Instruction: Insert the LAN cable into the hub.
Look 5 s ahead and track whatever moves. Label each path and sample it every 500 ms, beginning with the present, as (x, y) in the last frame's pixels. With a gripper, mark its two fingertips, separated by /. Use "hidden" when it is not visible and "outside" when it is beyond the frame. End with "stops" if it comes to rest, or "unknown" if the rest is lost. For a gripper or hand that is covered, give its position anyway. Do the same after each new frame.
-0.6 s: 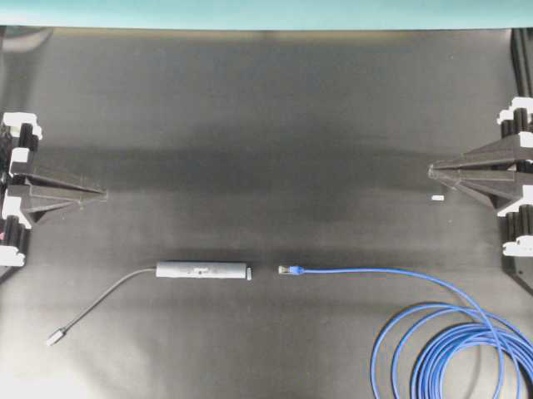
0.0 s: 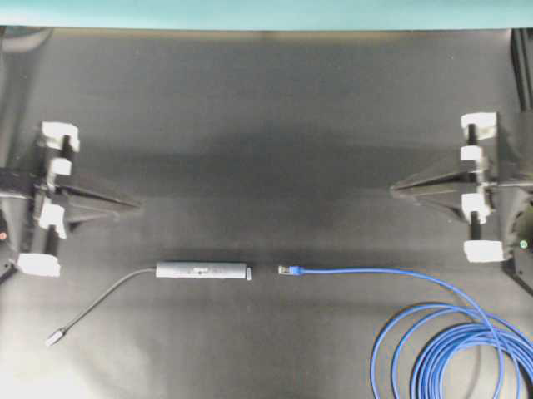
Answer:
silver USB hub: (202, 270) (202, 270) (202, 270) (202, 270) (202, 269) (201, 263) (200, 248) (196, 249) (200, 250) (203, 250) (205, 251)
robot's left gripper: (147, 197)/(147, 203) (177, 202)/(168, 254) (184, 218)/(178, 259) (207, 246)/(201, 284) (213, 249)/(209, 286) (215, 254)/(213, 273) (214, 234)/(212, 254) (210, 237)/(209, 258) (211, 239)/(209, 259) (213, 238)/(211, 259) (223, 239)/(222, 260)
robot's right gripper: (393, 191)/(393, 183) (383, 207)/(383, 191) (384, 233)/(385, 175) (385, 234)/(387, 177) (386, 237)/(386, 180) (383, 240)/(383, 182) (341, 284)/(337, 230) (303, 295)/(302, 247) (292, 285)/(293, 253) (290, 276)/(290, 263) (269, 261)/(269, 248)

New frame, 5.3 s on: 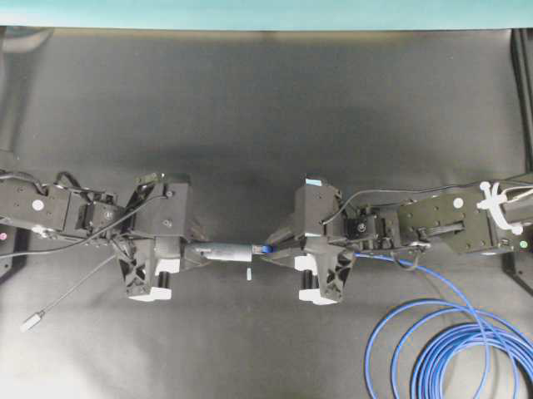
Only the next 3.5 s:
silver USB hub: (207, 251) (206, 249) (210, 251) (214, 252) (213, 252) (211, 253) (219, 263) (219, 263)
robot's left gripper: (224, 239)/(222, 260) (224, 237)/(223, 258) (229, 238)/(227, 258) (238, 239)/(236, 259) (233, 240)/(231, 261) (231, 241)/(229, 262) (231, 222)/(228, 272) (208, 205)/(204, 260)
robot's right gripper: (260, 257)/(260, 243) (258, 260)/(258, 246) (255, 262)/(255, 248) (255, 262)/(255, 248) (257, 261)/(257, 247) (271, 282)/(272, 228) (311, 277)/(314, 223) (358, 263)/(357, 206)

